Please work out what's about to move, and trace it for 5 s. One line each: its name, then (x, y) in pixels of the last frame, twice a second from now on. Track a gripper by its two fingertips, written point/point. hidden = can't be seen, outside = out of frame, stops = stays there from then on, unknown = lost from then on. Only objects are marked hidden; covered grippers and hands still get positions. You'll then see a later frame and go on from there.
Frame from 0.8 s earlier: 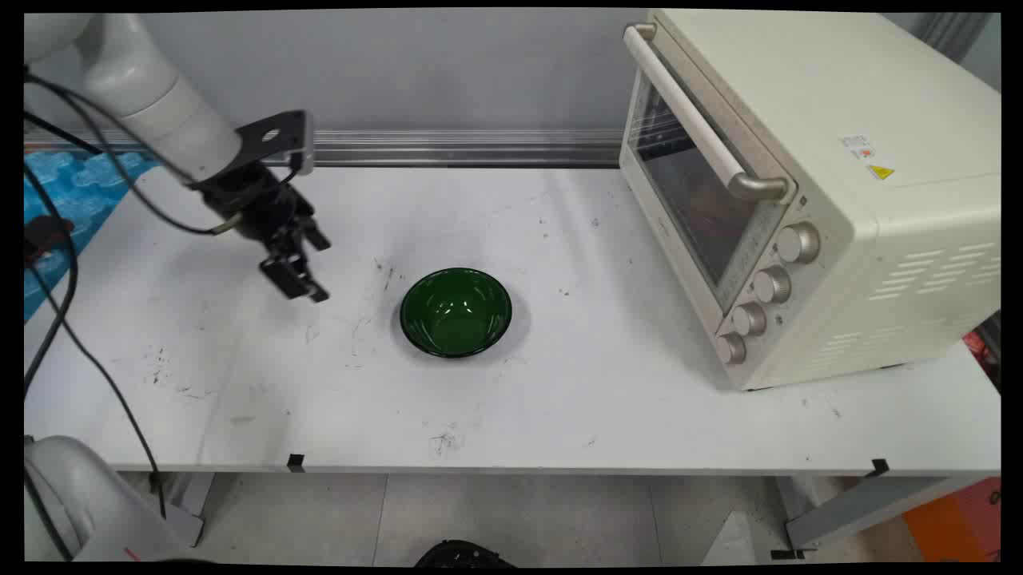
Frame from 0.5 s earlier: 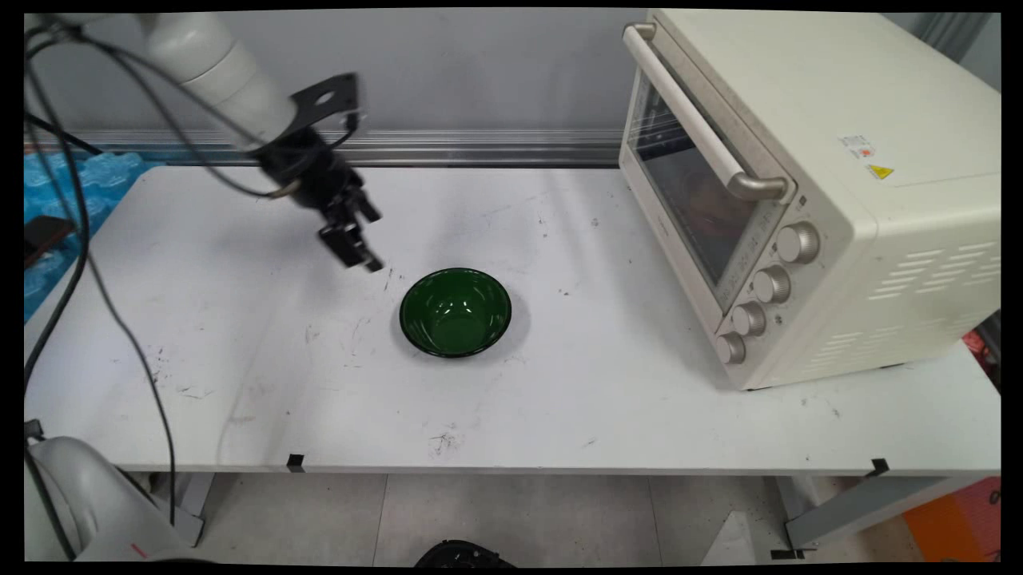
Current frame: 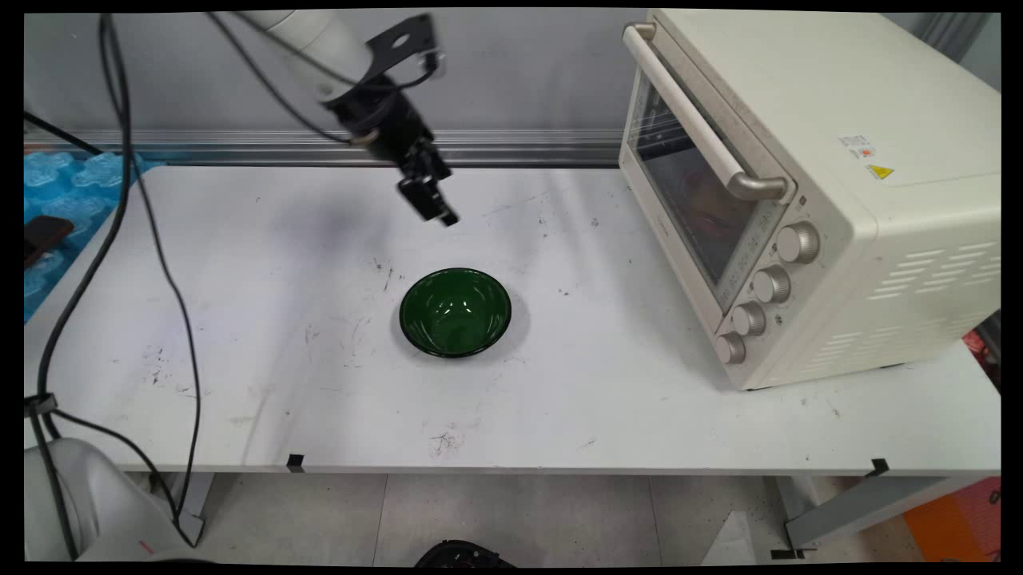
black robot gripper: (452, 220)/(446, 174) (514, 166)/(503, 130) (568, 121)/(556, 91) (608, 96)/(592, 67) (633, 83)/(617, 55) (655, 73)/(639, 45) (673, 67)/(657, 40) (685, 68)/(669, 42) (692, 78)/(676, 52) (700, 89)/(684, 62) (695, 101)/(679, 73)

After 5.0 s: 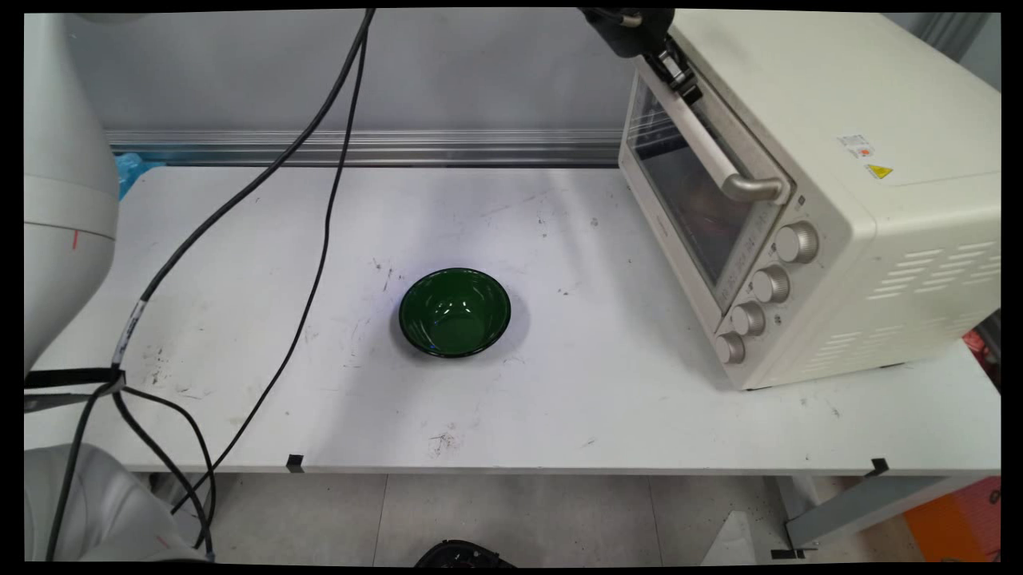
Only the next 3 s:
toaster oven door: (692, 169) (678, 173) (659, 181) (639, 191) (622, 205) (607, 220) (598, 228)
black robot gripper: (695, 101)/(679, 73) (663, 109)/(650, 80) (634, 125)/(621, 96) (600, 147)/(588, 118) (569, 171)/(559, 142) (539, 196)/(530, 165) (521, 211)/(513, 179)

